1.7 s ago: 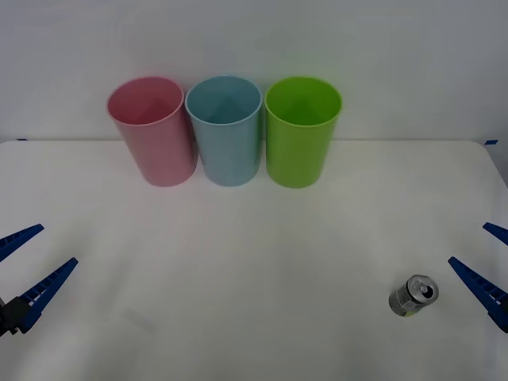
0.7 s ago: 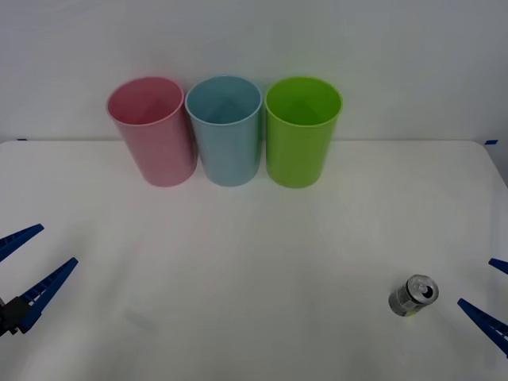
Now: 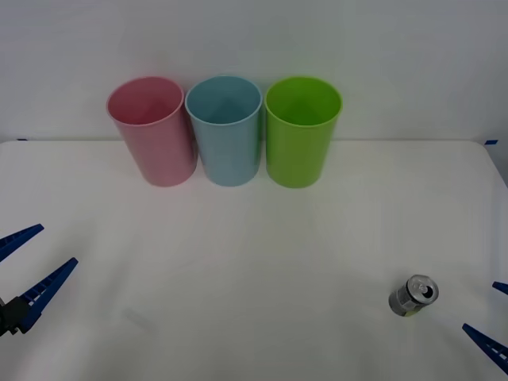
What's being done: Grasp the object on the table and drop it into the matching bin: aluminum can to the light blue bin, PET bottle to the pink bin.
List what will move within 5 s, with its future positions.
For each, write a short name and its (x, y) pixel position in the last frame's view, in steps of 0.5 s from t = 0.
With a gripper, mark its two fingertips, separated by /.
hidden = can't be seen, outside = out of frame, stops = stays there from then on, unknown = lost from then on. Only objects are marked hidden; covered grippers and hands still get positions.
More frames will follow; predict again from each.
aluminum can: (414, 295) (414, 295) (414, 295) (414, 295) (414, 295) (414, 295) (414, 295) (409, 294) (402, 281) (395, 266) (383, 242)
robot's right gripper: (469, 324)/(497, 285) (458, 341)/(483, 302) (439, 343)/(463, 307) (416, 330)/(442, 297) (395, 314)/(423, 284) (380, 303)/(409, 274) (376, 299)/(406, 272) (389, 286)/(396, 280) (391, 283)/(393, 280) (383, 264)/(385, 261) (364, 232)/(366, 230)

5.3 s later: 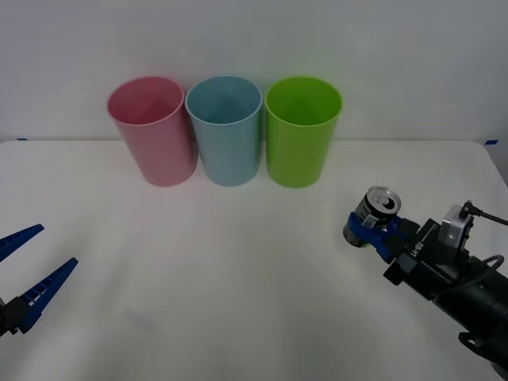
aluminum can: (371, 217) (348, 173) (321, 132) (290, 105) (258, 82) (227, 60) (230, 57) (228, 58) hidden hidden hidden
robot's right gripper: (353, 207)/(355, 204) (328, 164)/(330, 162) (304, 122)/(307, 120) (269, 89)/(272, 87) (232, 64)/(235, 63) (215, 52)/(219, 51) (221, 47)/(224, 46) (212, 51)/(226, 47) (196, 61)/(241, 47) (201, 74)/(245, 57) (236, 104)/(279, 81)

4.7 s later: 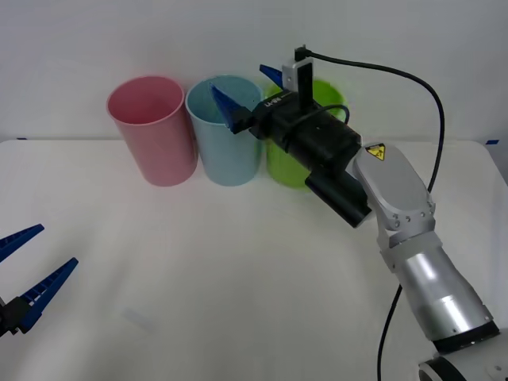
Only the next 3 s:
robot's right gripper: (216, 87)/(259, 68) (256, 122)/(298, 95) (309, 168)/(348, 135) (361, 217)/(394, 178) (408, 264)/(438, 222) (438, 292)/(467, 250) (455, 313)/(485, 271)

